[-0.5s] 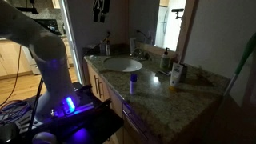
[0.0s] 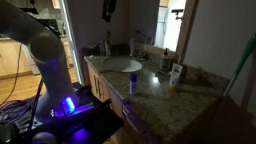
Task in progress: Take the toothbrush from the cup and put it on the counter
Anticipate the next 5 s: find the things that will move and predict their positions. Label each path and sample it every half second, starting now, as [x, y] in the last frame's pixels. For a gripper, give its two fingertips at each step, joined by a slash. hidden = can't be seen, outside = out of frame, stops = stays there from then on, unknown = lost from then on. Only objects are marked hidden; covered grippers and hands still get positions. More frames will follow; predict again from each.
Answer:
gripper: [108, 21]/[105, 19] [118, 16]/[117, 12] [136, 31]/[139, 26] [140, 33]/[145, 28] [158, 43]/[166, 38] [163, 49]/[173, 45] [167, 54]/[178, 52] [167, 58]/[179, 58] [172, 60]/[183, 60] [172, 61]/[182, 61] [176, 61]/[180, 62]

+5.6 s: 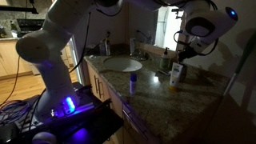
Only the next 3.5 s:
toothbrush: [180, 67] [182, 61] [178, 41] [158, 41] [154, 60] [154, 65] [156, 73] [158, 77]
gripper: [179, 61]/[179, 61] [183, 54]/[183, 54] [177, 33]/[177, 33] [157, 31]/[157, 31] [151, 52]/[152, 52] [151, 56]/[152, 56] [151, 66]/[152, 66] [151, 74]/[151, 74]

